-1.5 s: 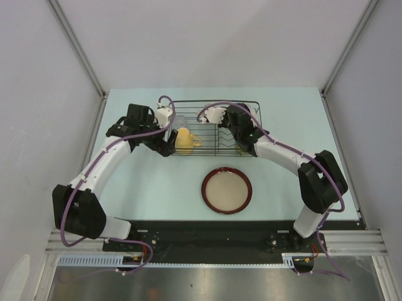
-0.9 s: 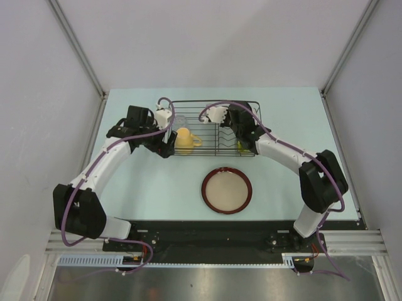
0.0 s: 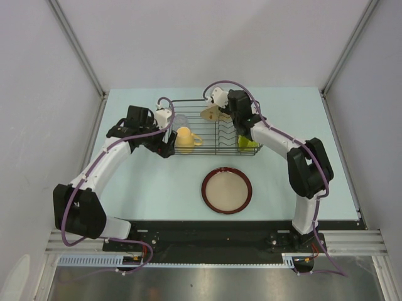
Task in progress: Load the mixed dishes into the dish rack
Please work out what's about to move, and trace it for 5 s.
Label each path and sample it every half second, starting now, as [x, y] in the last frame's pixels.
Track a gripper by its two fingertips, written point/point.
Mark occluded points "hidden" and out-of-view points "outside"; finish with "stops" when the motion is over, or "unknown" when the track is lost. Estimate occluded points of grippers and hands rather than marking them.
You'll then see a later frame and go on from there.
robot's left gripper: [158, 142]/[174, 152] [157, 141]/[174, 152] [156, 140]/[173, 151] [159, 142]/[173, 158] [179, 166]/[186, 186] [185, 169]/[190, 189] [192, 164]/[196, 185] [192, 164]/[197, 184] [201, 174]/[197, 195] [203, 177]/[197, 196] [205, 173]/[200, 193]
robot's right gripper: [239, 105]/[244, 98] [239, 98]/[246, 91] [248, 90]/[259, 83] [261, 160]/[271, 161] [248, 191]/[255, 195] [247, 191]/[254, 196] [242, 193]/[249, 198] [243, 191]/[248, 197] [243, 190]/[248, 195] [242, 188]/[247, 193] [241, 185]/[245, 190]

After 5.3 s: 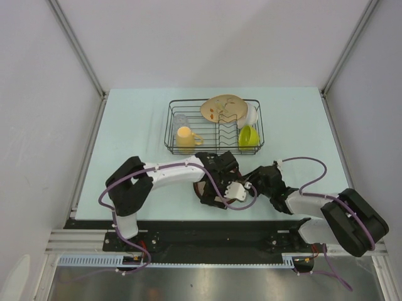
red-rimmed plate: [217, 184] [218, 179] [219, 177] [220, 176] [221, 176] [222, 176] [222, 177] [222, 181] [228, 179] [226, 142] [228, 111]
robot's left gripper: [218, 185]/[211, 205] [204, 160]/[202, 181] [195, 168]/[192, 188] [196, 163]/[193, 182] [198, 161]/[194, 180] [200, 164]/[195, 183] [200, 166]/[195, 185] [209, 159]/[208, 180] [181, 141]/[188, 163] [164, 138]/[176, 155] [162, 143]/[174, 158]
robot's right gripper: [237, 179]/[240, 184] [240, 186]/[243, 190] [239, 185]/[243, 190] [240, 178]/[244, 183] [243, 172]/[248, 177] [238, 173]/[241, 176] [240, 176]/[241, 177] [243, 178]/[244, 179] [248, 174]/[249, 174] [244, 127]/[246, 126] [235, 91]/[235, 90]

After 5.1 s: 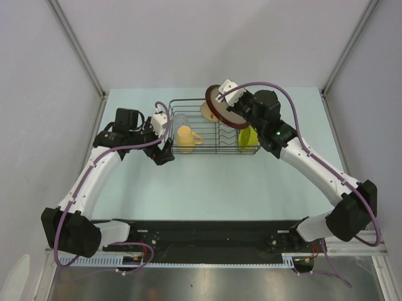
red-rimmed plate: [228, 107] [230, 104] [229, 118] [227, 111] [226, 113] [226, 115] [226, 114] [227, 101] [229, 117] [230, 113] [230, 111]
robot's right gripper: [234, 91]/[235, 90] [229, 88]/[230, 87] [224, 103]/[224, 103] [220, 98]/[220, 97] [218, 103]/[218, 102] [222, 103]/[222, 102] [221, 105]/[221, 104] [224, 92]/[224, 91] [228, 102]/[228, 102] stops

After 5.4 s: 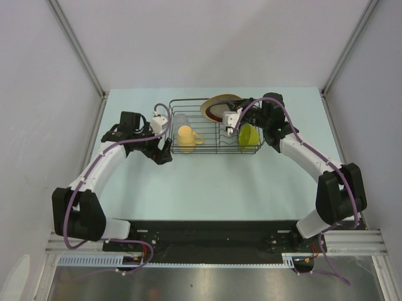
red-rimmed plate: [229, 112] [226, 115] [223, 120] stops
robot's left gripper: [158, 147]/[171, 159] [158, 147]/[172, 158] [157, 146]/[171, 158] [157, 147]/[171, 158] [156, 145]/[170, 157] [153, 140]/[168, 152] stops
robot's right gripper: [227, 102]/[227, 101] [222, 106]/[222, 105] [220, 111]/[220, 110] [221, 111]/[221, 110] [224, 109]/[236, 89] [235, 98]/[258, 87] [245, 113]/[266, 107] [245, 108]/[266, 104] [249, 108]/[269, 107] [249, 114]/[267, 117] [245, 116]/[262, 120]

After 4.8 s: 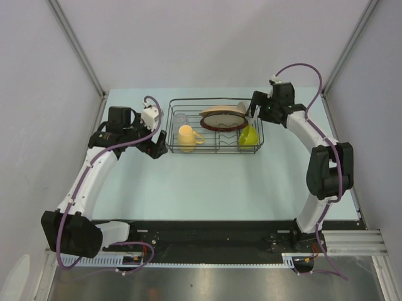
robot's left gripper: [151, 138]/[167, 150] [152, 133]/[168, 145] [170, 101]/[186, 113] [170, 114]/[184, 125] [168, 111]/[183, 123] [164, 112]/[180, 125] [170, 106]/[186, 119] [178, 102]/[192, 114] [187, 104]/[200, 117] [190, 102]/[203, 115] [196, 97]/[209, 110]
robot's right gripper: [246, 115]/[264, 119] [242, 115]/[260, 118] [240, 102]/[259, 106] [236, 97]/[255, 99] [242, 97]/[262, 98] [248, 102]/[269, 103] [251, 115]/[271, 117] [249, 118]/[269, 121] [249, 119]/[268, 121] [247, 117]/[266, 120] [245, 114]/[265, 117]

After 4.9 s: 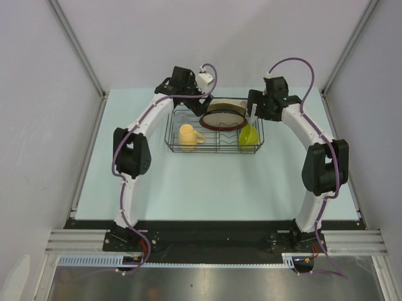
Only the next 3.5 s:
robot's left gripper: [194, 98]/[207, 111] [201, 91]/[214, 105] [200, 90]/[213, 104] [187, 73]/[203, 90] [180, 126]/[193, 141] [175, 117]/[189, 131] [168, 114]/[183, 127] [157, 124]/[175, 135]
robot's right gripper: [246, 115]/[265, 118] [243, 105]/[262, 108] [241, 102]/[260, 106] [240, 99]/[259, 102] [240, 98]/[259, 101] [242, 102]/[262, 104] [249, 107]/[270, 110] [240, 118]/[258, 117]

